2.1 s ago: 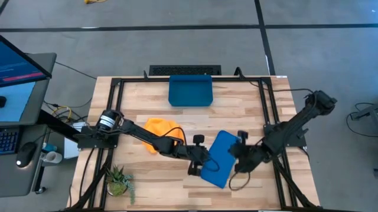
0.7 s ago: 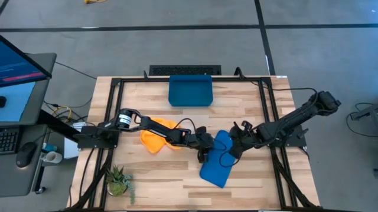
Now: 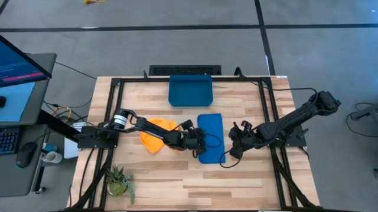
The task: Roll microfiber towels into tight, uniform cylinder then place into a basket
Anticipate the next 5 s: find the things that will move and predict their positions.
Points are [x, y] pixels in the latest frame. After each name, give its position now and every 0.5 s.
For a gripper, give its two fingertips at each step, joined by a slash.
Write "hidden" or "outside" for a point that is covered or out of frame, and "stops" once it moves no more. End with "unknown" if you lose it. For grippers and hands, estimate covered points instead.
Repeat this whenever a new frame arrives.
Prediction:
robot's left gripper: [201, 133]/[202, 134] [201, 135]/[202, 137] [196, 137]/[196, 139] [194, 136]/[196, 140] [195, 136]/[196, 140] [188, 132]/[190, 137] [184, 129]/[185, 133] [185, 131]/[186, 135] [187, 131]/[188, 136] [187, 138]/[188, 143] [190, 146]/[191, 151]
robot's right gripper: [231, 139]/[232, 139] [231, 140]/[231, 139] [221, 139]/[221, 139] [221, 143]/[221, 143] [218, 144]/[218, 143] [210, 134]/[210, 133] [210, 131]/[210, 130] [223, 136]/[223, 135] [219, 151]/[220, 150] [226, 153]/[226, 153] [225, 154]/[225, 154]

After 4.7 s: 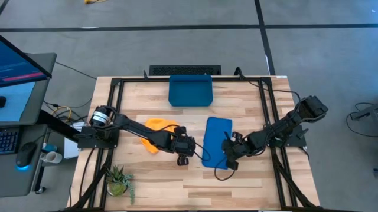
blue microfiber towel: [217, 143] [217, 143] [217, 143] [217, 143] [217, 143] [217, 143] [217, 143] [217, 144] [216, 147] [214, 152] [212, 157]
robot's left gripper: [189, 144]/[189, 149] [191, 146]/[191, 151] [196, 147]/[196, 152] [202, 157]/[201, 162] [207, 162]/[205, 169] [207, 163]/[205, 169] [209, 162]/[207, 168] [208, 158]/[207, 162] [207, 164]/[206, 164] [203, 169]/[203, 169] [201, 167]/[201, 167]
robot's right gripper: [226, 152]/[226, 151] [225, 155]/[226, 155] [232, 154]/[232, 154] [234, 160]/[234, 159] [226, 175]/[226, 170] [224, 173]/[224, 166] [224, 172]/[224, 165] [224, 170]/[224, 165] [225, 168]/[225, 167] [221, 179]/[221, 179] [218, 183]/[218, 182]

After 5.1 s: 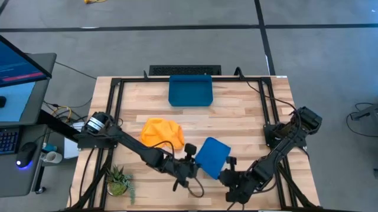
blue microfiber towel: [212, 158] [214, 154] [215, 154] [216, 153] [217, 153] [217, 153] [217, 153] [217, 153] [218, 153] [218, 153] [221, 150]
robot's left gripper: [202, 163]/[202, 163] [207, 150]/[207, 150] [209, 145]/[209, 145] [207, 142]/[207, 144] [206, 144]/[205, 149] [205, 152]/[205, 156] [205, 152]/[204, 156] [206, 153]/[205, 158] [209, 157]/[208, 161] [206, 160]/[204, 164] [204, 160]/[203, 164]
robot's right gripper: [219, 179]/[219, 178] [226, 161]/[226, 161] [227, 156]/[227, 156] [228, 154]/[228, 154] [227, 152]/[228, 151] [230, 147]/[232, 142] [238, 137]/[240, 132] [230, 158]/[231, 154] [225, 167]/[225, 162] [227, 167]/[227, 162] [230, 163]/[230, 159]

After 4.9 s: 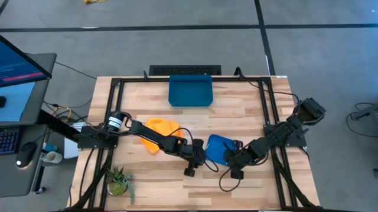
blue microfiber towel: [220, 150] [222, 148] [222, 148] [220, 141] [214, 136] [210, 138] stops
robot's left gripper: [204, 161]/[203, 165] [207, 157]/[206, 160] [213, 147]/[213, 149] [211, 144]/[211, 144] [204, 140]/[204, 140] [205, 144]/[205, 144] [199, 142]/[199, 142] [198, 144]/[198, 148] [198, 142]/[198, 147] stops
robot's right gripper: [229, 163]/[229, 159] [230, 163]/[230, 159] [229, 162]/[229, 158] [228, 160]/[228, 156] [228, 158]/[229, 153] [227, 155]/[228, 150] [226, 154]/[227, 150] [223, 151]/[224, 147] [220, 147]/[221, 143] [216, 142]/[217, 138] [215, 138]/[216, 134]

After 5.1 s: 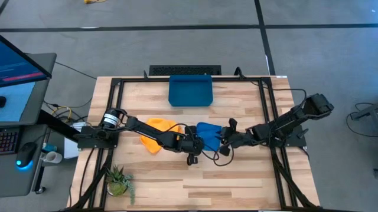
blue microfiber towel: [209, 137] [209, 139] [209, 142] [214, 146] [217, 150] stops
robot's left gripper: [200, 141]/[200, 148] [200, 141]/[200, 148] [195, 140]/[195, 147] [193, 141]/[194, 148] [205, 144]/[205, 151] [208, 141]/[209, 148] [209, 144]/[210, 150] [209, 145]/[210, 151] [210, 148]/[210, 148] [210, 146]/[210, 146] [212, 139]/[212, 140]
robot's right gripper: [214, 136]/[216, 132] [214, 137]/[215, 133] [215, 138]/[216, 135] [224, 150]/[225, 146] stops

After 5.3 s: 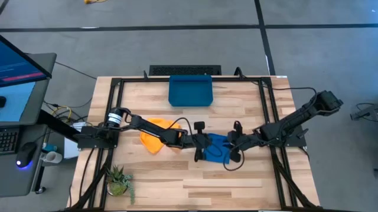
robot's left gripper: [212, 140]/[212, 140] [212, 140]/[212, 140] [212, 140]/[212, 140] [211, 140]/[211, 140] [211, 139]/[211, 139] [212, 137]/[212, 138] [211, 137]/[211, 137] [209, 135]/[209, 138] [209, 139]/[209, 144] [204, 153]/[203, 158] [206, 158]/[204, 164]
robot's right gripper: [222, 145]/[223, 141] [224, 143]/[225, 139] [225, 144]/[226, 140] [225, 144]/[225, 144] [228, 144]/[228, 144] [230, 143]/[230, 143] [230, 141]/[230, 140] [229, 142]/[230, 139] [229, 142]/[231, 138] [231, 151]/[232, 146] [230, 160]/[231, 154]

